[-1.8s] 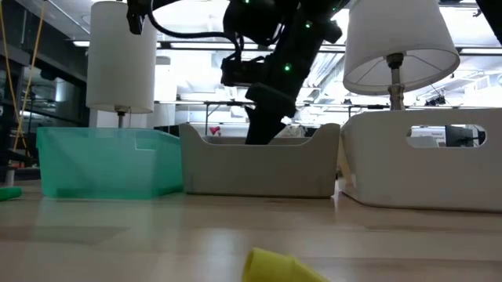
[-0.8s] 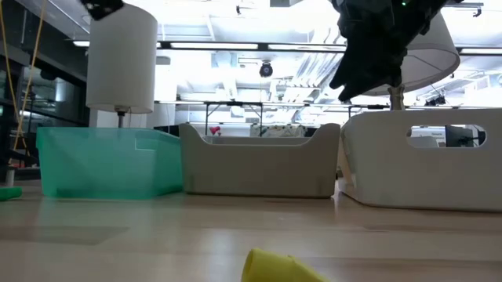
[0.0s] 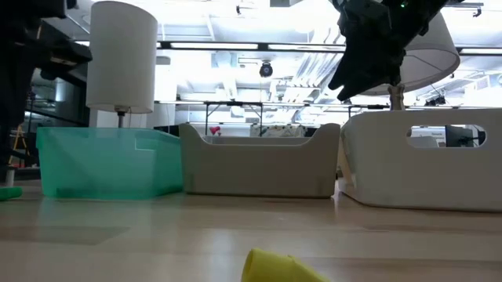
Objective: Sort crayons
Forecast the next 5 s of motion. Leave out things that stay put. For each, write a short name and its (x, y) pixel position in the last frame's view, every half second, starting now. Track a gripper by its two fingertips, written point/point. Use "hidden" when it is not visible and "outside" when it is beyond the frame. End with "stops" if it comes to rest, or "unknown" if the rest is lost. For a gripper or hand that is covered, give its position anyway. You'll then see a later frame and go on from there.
robot's left gripper: (24, 124)/(24, 124) (57, 129)/(57, 129) (98, 113)/(98, 113) (12, 115)/(12, 115) (50, 126)/(50, 126) (94, 114)/(94, 114) (118, 36)/(118, 36) (121, 2)/(121, 2) outside outside (114, 4)/(114, 4)
robot's right gripper: (331, 89)/(339, 99) (332, 90)/(339, 99) (332, 90)/(339, 99) (332, 90)/(339, 99) (331, 89)/(339, 99) (331, 89)/(339, 99) (320, 80)/(330, 91) (319, 78)/(329, 90) (320, 77)/(331, 91) (338, 45)/(344, 62) (423, 78)/(417, 87)

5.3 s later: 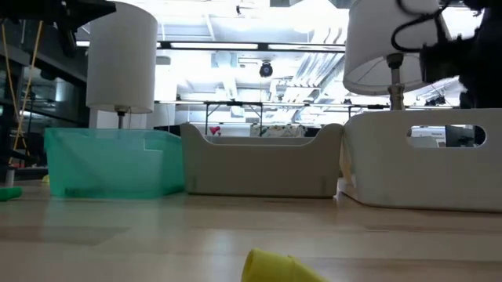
robot's left gripper: (115, 7)/(115, 7) (115, 8)/(115, 8) (115, 9)/(115, 9) (127, 34)/(127, 34) (130, 42)/(130, 42) (152, 21)/(152, 21) (124, 6)/(124, 6) (127, 17)/(127, 17) (118, 6)/(118, 6) (124, 36)/(124, 36) (127, 56)/(127, 56)
robot's right gripper: (479, 142)/(479, 143) (436, 165)/(436, 165) (421, 165)/(421, 165) (413, 148)/(413, 148) (386, 121)/(386, 121) (367, 104)/(367, 104) (365, 99)/(365, 99) (365, 99)/(365, 99) (365, 99)/(365, 99) (366, 98)/(366, 98) (375, 80)/(375, 80)

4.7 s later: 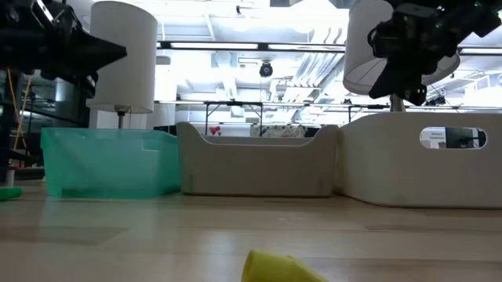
robot's right gripper: (371, 97)/(371, 97) (381, 47)/(381, 47) (399, 36)/(399, 36) (389, 74)/(389, 74) stops

